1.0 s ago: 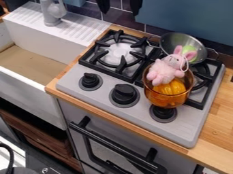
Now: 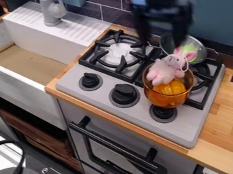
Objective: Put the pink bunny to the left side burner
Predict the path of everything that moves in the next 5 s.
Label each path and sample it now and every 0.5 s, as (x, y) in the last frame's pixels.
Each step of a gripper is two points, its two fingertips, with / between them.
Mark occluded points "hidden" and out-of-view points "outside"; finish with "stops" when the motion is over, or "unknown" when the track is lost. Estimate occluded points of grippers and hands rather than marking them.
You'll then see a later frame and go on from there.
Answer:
pink plush bunny: (169, 67) (169, 67) (168, 68) (168, 68) (169, 67) (171, 66) (175, 65) (164, 42) (142, 27) (121, 20) (107, 33)
black robot gripper: (145, 44)/(178, 48) (159, 61)/(193, 70) (153, 70)/(188, 81) (142, 78)/(174, 89) (142, 80)/(166, 90) (148, 83)/(158, 87) (153, 80)/(160, 82) (141, 55)/(148, 57) (120, 40)/(127, 42) (104, 33)/(110, 34) (95, 44)/(100, 46)

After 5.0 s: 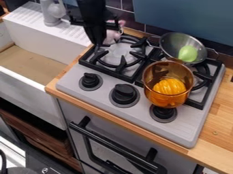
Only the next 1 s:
pink plush bunny: (107, 33) (113, 40) (119, 44)
black robot gripper: (95, 44)/(100, 46) (102, 55)/(107, 56) (106, 58)/(112, 60)

